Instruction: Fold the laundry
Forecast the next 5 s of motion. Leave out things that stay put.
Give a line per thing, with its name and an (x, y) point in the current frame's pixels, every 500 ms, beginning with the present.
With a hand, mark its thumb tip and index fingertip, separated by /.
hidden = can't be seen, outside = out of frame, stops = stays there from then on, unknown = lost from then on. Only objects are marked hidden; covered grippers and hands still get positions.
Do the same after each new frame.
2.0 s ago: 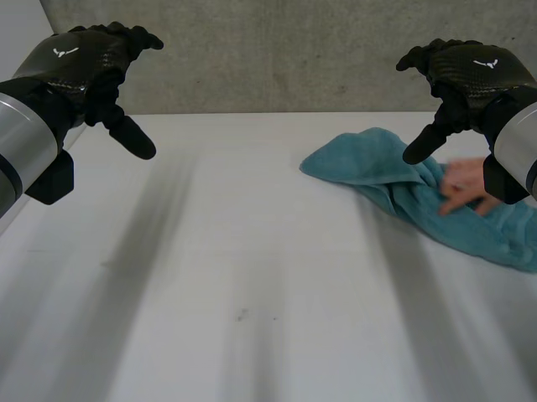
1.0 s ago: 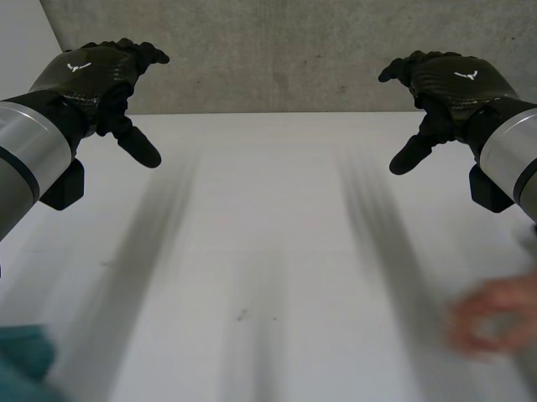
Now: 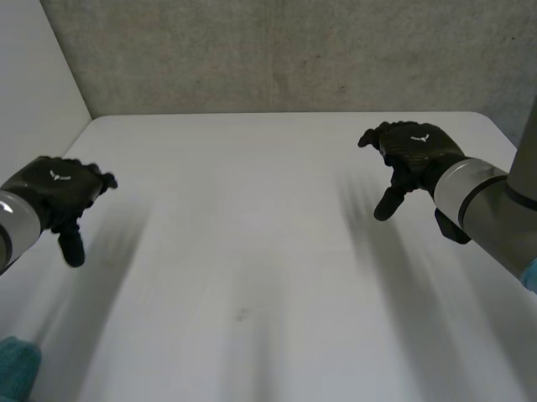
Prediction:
teal towel: (13, 375) (13, 375) (13, 375) (13, 375) (13, 375) (13, 374) (19, 362) (36, 336) (46, 320) stops
left robot hand: (76, 263)/(114, 184) (0, 310)/(39, 241) (0, 348)/(8, 279) outside outside outside outside outside (29, 276)/(67, 206) (112, 181)/(142, 127) (195, 172)/(229, 89)
right robot hand: (379, 216)/(361, 145) (374, 237)/(355, 172) (368, 246)/(349, 182) (365, 252)/(346, 189) (364, 256)/(345, 193) (364, 258)/(344, 196) (363, 258)/(343, 196) (363, 257)/(343, 195) (363, 258)/(343, 196) (365, 256)/(345, 194) (370, 243)/(351, 179)

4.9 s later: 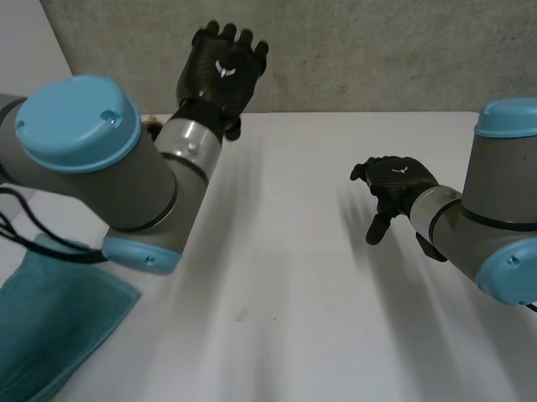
teal towel: (46, 320) (46, 321) (46, 323) (46, 323) (46, 323) (46, 323) (46, 323) (45, 323) (81, 260) (169, 253) (189, 258)
left robot hand: (233, 137)/(263, 47) (69, 278)/(111, 220) (20, 276)/(59, 234) (21, 289)/(66, 231) (23, 289)/(64, 242) (73, 223)/(106, 183) (82, 213)/(112, 175) (43, 267)/(72, 237) (124, 146)/(144, 107) (260, 137)/(291, 71) (178, 197)/(202, 128)
right robot hand: (371, 241)/(352, 178) (367, 249)/(348, 186) (366, 253)/(347, 190) (365, 254)/(347, 191) (366, 255)/(347, 193) (367, 254)/(349, 192) (368, 255)/(349, 193) (366, 257)/(346, 196) (369, 255)/(350, 194) (371, 248)/(353, 185) (375, 237)/(355, 173)

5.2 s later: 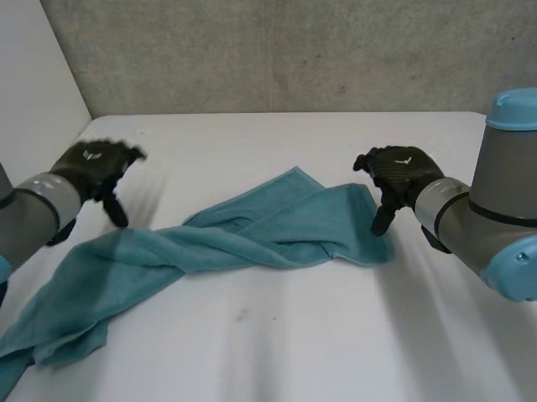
teal towel: (189, 260) (183, 245) (220, 209) (231, 113) (306, 228) (308, 245) (309, 251) (309, 251) (309, 250) (309, 248) (308, 229)
left robot hand: (122, 224)/(143, 157) (117, 206)/(131, 173) (128, 157)/(143, 136) (124, 15)/(141, 0) (220, 263)/(237, 234) (246, 238)/(272, 191) (269, 248)/(299, 202) (272, 263)/(299, 229) (254, 257)/(277, 228) (211, 238)/(230, 209) (174, 238)/(193, 201)
right robot hand: (377, 232)/(356, 168) (359, 255)/(337, 193) (293, 265)/(276, 206) (340, 96)/(337, 60) (378, 197)/(365, 170) (384, 245)/(370, 205) (386, 267)/(371, 221) (386, 269)/(370, 222) (389, 274)/(372, 224) (398, 282)/(376, 226) (421, 239)/(404, 205)

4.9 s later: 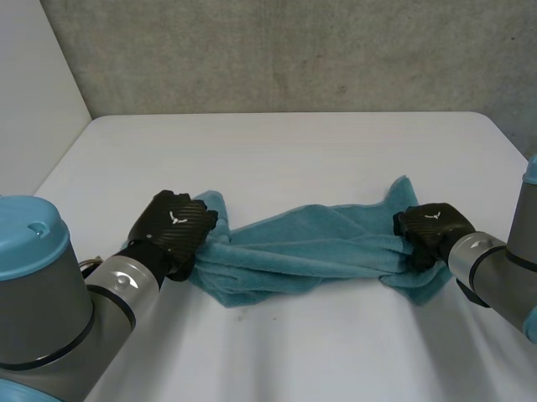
teal towel: (312, 250) (289, 147) (315, 249) (294, 252) (304, 230) (297, 172) (276, 165) (274, 221) (273, 226) stops
left robot hand: (184, 275)/(206, 239) (134, 90)/(141, 52) (171, 219)/(181, 191) (169, 213)/(178, 187) (169, 185)/(178, 162) (151, 160)/(159, 136) (142, 213)/(153, 186) (160, 271)/(180, 239) (163, 227)/(193, 189) (159, 237)/(190, 205) (149, 243)/(180, 218)
right robot hand: (415, 265)/(398, 234) (446, 134)/(430, 92) (428, 234)/(412, 198) (421, 275)/(405, 214) (435, 208)/(423, 164) (429, 154)/(415, 126) (417, 193)/(400, 166) (424, 250)/(407, 226) (421, 254)/(404, 231) (421, 259)/(404, 235) (421, 260)/(404, 236)

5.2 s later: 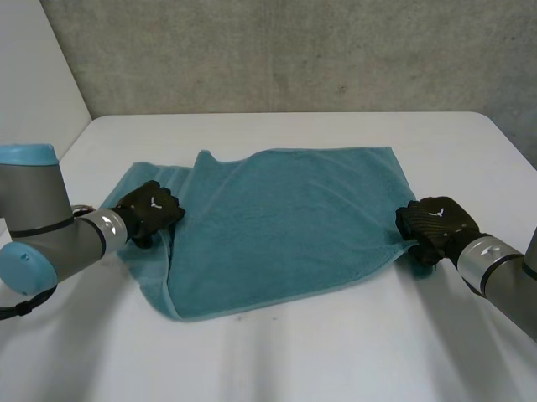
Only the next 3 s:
teal towel: (273, 226) (273, 225) (272, 222) (268, 202) (264, 168) (259, 134) (256, 113)
left robot hand: (144, 245)/(175, 223) (146, 240)/(175, 219) (126, 227)/(150, 206) (92, 196)/(110, 175) (92, 174)/(105, 151) (91, 152)/(101, 127) (91, 139)/(98, 113)
right robot hand: (421, 260)/(404, 236) (421, 262)/(404, 239) (427, 259)/(409, 236) (437, 242)/(418, 218) (439, 211)/(420, 184) (442, 181)/(422, 150) (443, 162)/(423, 130)

